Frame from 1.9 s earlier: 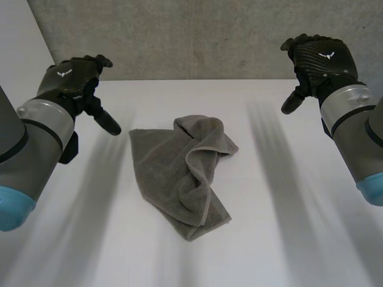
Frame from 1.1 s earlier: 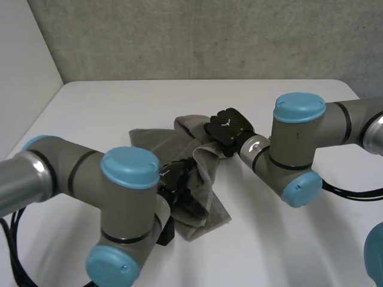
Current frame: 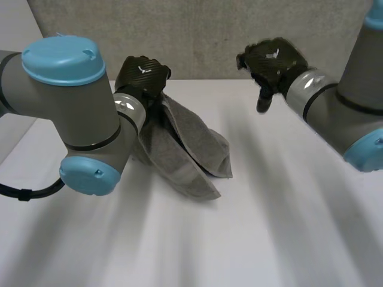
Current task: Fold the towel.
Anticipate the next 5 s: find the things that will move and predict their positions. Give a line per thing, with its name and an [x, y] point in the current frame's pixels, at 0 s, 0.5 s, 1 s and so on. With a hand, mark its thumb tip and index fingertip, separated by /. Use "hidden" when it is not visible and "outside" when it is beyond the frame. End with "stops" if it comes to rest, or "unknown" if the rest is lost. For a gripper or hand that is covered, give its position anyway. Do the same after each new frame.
gray towel: [181, 149] [172, 178] [178, 176] [184, 177] [187, 177] [189, 167] [180, 175] [176, 178] [147, 30] [169, 141] [176, 166]
left robot hand: [157, 108]/[163, 94] [150, 190]/[154, 146] [157, 219]/[154, 166] [158, 221]/[158, 181] [153, 218]/[156, 189] [145, 171]/[152, 148] [136, 163]/[145, 146] [127, 175]/[136, 158] outside [124, 185]/[141, 164] [117, 180]/[137, 137]
right robot hand: [262, 110]/[239, 66] [226, 193]/[211, 153] [232, 165]/[223, 146] [277, 140]/[269, 125] [267, 170]/[254, 152] [258, 152]/[243, 136] [250, 163]/[226, 139] [238, 181]/[222, 163] [254, 18]/[244, 6] [250, 152]/[231, 134] [261, 168]/[239, 132]

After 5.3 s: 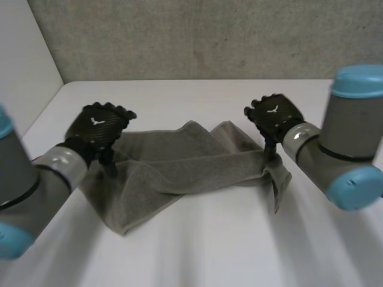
gray towel: [177, 167] [177, 171] [179, 170] [180, 170] [180, 170] [187, 159] [205, 148] [199, 105] [182, 77] [195, 145] [198, 144]
left robot hand: [112, 176]/[135, 116] [111, 242]/[124, 196] [118, 228]/[127, 189] [126, 217]/[132, 179] [129, 215]/[135, 179] [108, 188]/[116, 164] [86, 142]/[98, 121] [82, 89]/[93, 73] [86, 80]/[97, 63] [102, 184]/[117, 158] [82, 185]/[97, 157]
right robot hand: [269, 159]/[247, 111] [284, 219]/[261, 161] [287, 214]/[270, 169] [286, 207]/[276, 174] [282, 201]/[277, 174] [298, 169]/[288, 142] [318, 119]/[299, 96] [314, 116]/[288, 97] outside [294, 178]/[273, 153] [309, 179]/[289, 156]

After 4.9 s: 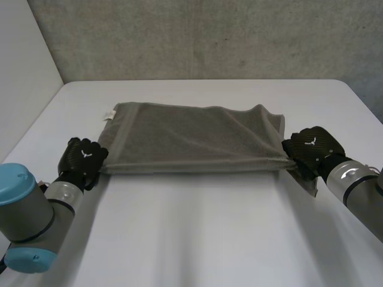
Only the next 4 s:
gray towel: [197, 140] [202, 163] [197, 167] [197, 164] [198, 164] [203, 164] [226, 165] [214, 167] [202, 168]
left robot hand: [90, 187]/[104, 160] [52, 175]/[69, 142] [80, 158]/[95, 135] [104, 151]/[117, 124] [100, 168]/[116, 119] [103, 178]/[114, 124] [102, 178]/[114, 123] [119, 177]/[134, 119] [132, 176]/[148, 117]
right robot hand: [305, 176]/[287, 152] [326, 194]/[295, 171] [311, 157]/[281, 144] [292, 151]/[268, 130] [306, 162]/[281, 123] [309, 178]/[290, 157] [299, 121]/[284, 97] [269, 164]/[244, 130] [248, 205]/[215, 164]

